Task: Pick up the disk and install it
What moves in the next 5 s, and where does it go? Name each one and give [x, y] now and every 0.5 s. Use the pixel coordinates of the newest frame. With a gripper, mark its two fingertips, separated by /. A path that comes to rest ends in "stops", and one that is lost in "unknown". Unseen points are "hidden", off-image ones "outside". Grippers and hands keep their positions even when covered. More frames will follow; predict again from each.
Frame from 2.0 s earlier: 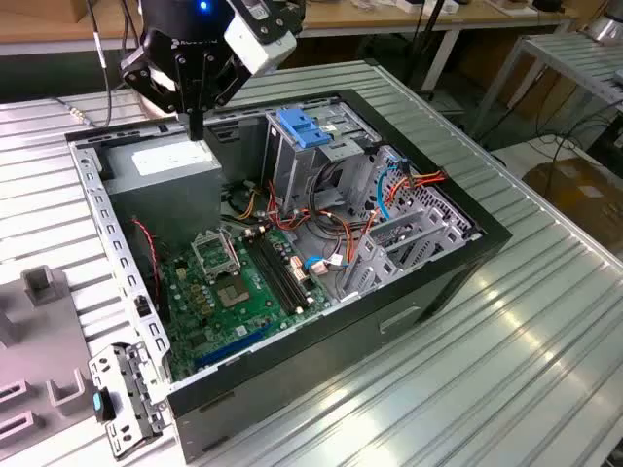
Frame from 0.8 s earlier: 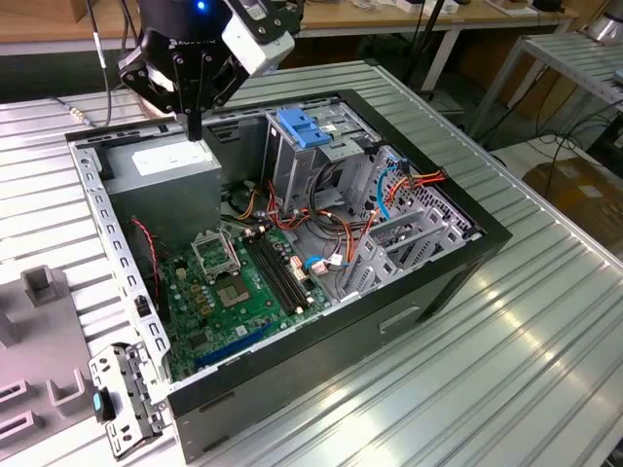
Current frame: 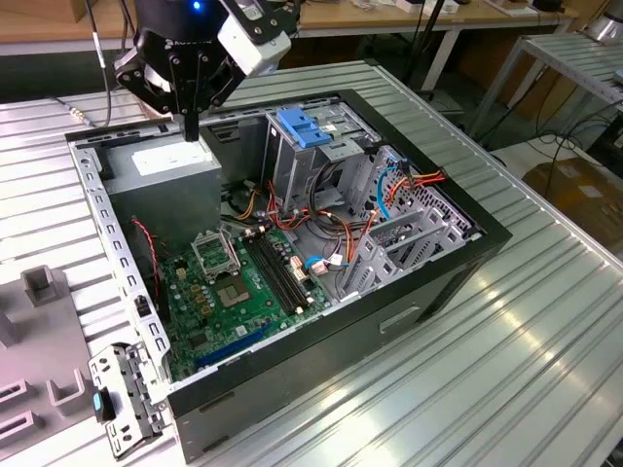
gripper: [194, 140]/[194, 141] [193, 141]/[192, 141] [190, 141]/[190, 141] [188, 142]/[187, 142] [184, 143]/[183, 143] [181, 143]/[181, 143] [179, 144]/[178, 144] [177, 144]/[176, 144] [175, 145]/[174, 145] stops

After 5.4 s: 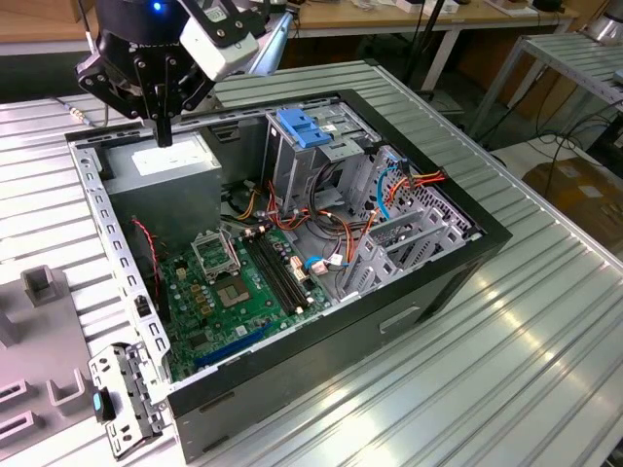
gripper: [168, 146]/[167, 146] [166, 147]/[165, 147] [164, 147]/[163, 147] [162, 148]/[161, 148] [159, 148]/[159, 148] [157, 149]/[157, 149] [155, 149]/[154, 149] [152, 150]/[151, 150] [149, 150]/[149, 150] [147, 151]/[146, 151] [144, 151]/[144, 151]

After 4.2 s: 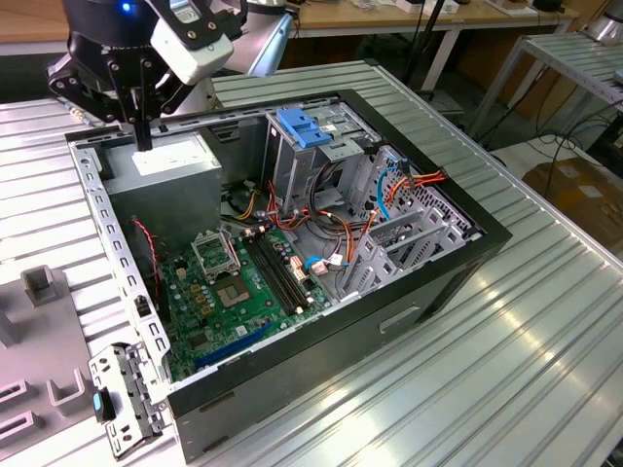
gripper: [148, 151]/[148, 151] [146, 151]/[145, 151] [143, 152]/[143, 152] [140, 152]/[140, 152] [137, 153]/[137, 153] [135, 153]/[134, 154] [132, 154]/[132, 154] [129, 155]/[129, 155] [127, 155]/[126, 155] [124, 156]/[123, 156] [120, 157]/[119, 157]

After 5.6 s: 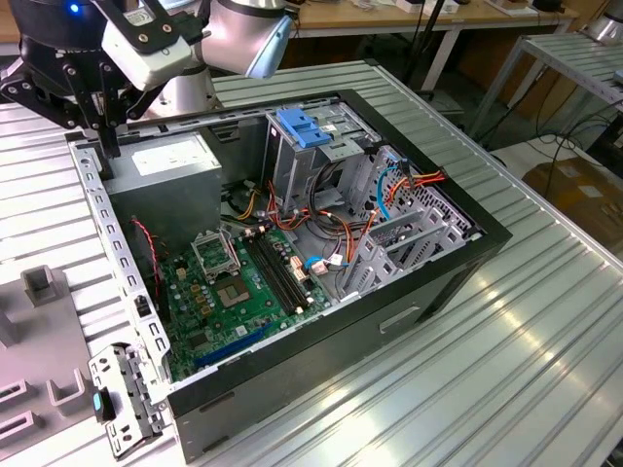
gripper: [116, 158]/[116, 158] [113, 158]/[112, 159] [110, 159]/[109, 159] [105, 160]/[104, 160] [100, 161]/[99, 161] [96, 162]/[95, 162] [92, 163]/[91, 163] [88, 164]/[88, 164] [83, 165]/[83, 165] [76, 166]/[76, 167] [72, 167]/[71, 168]

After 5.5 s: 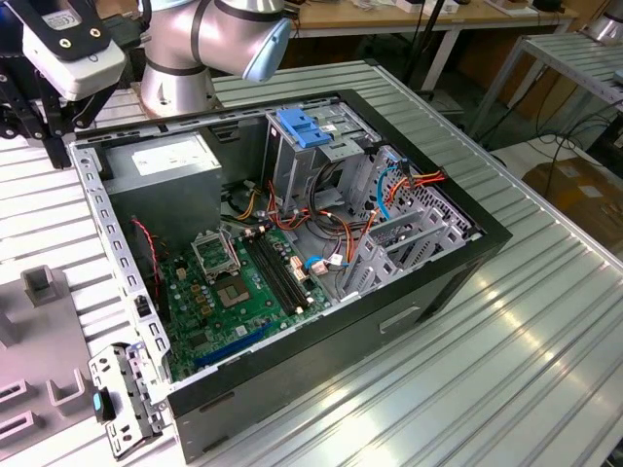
gripper: [68, 168]/[67, 169] [63, 169]/[62, 170] [58, 171]/[58, 171] [55, 171]/[54, 172] [51, 172]/[50, 172] [45, 174]/[44, 174] [40, 175]/[39, 175] [36, 176]/[35, 176] [32, 177]/[31, 177] [28, 178]/[27, 178] [24, 179]/[23, 179]

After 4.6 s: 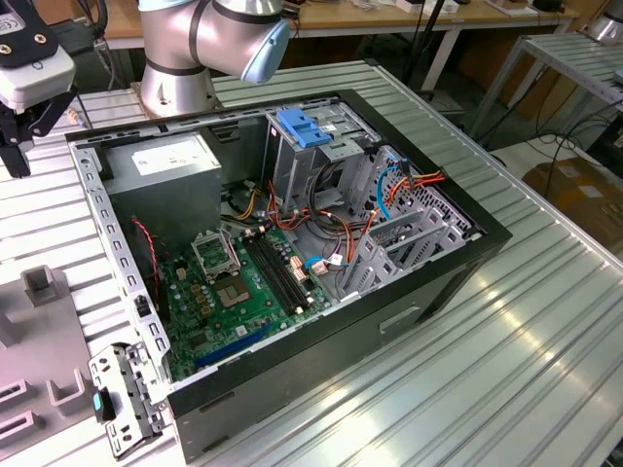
gripper: [27, 178]/[27, 178] [23, 179]/[22, 179] [16, 181]/[16, 181] [2, 184]/[1, 184] outside outside outside outside outside outside outside

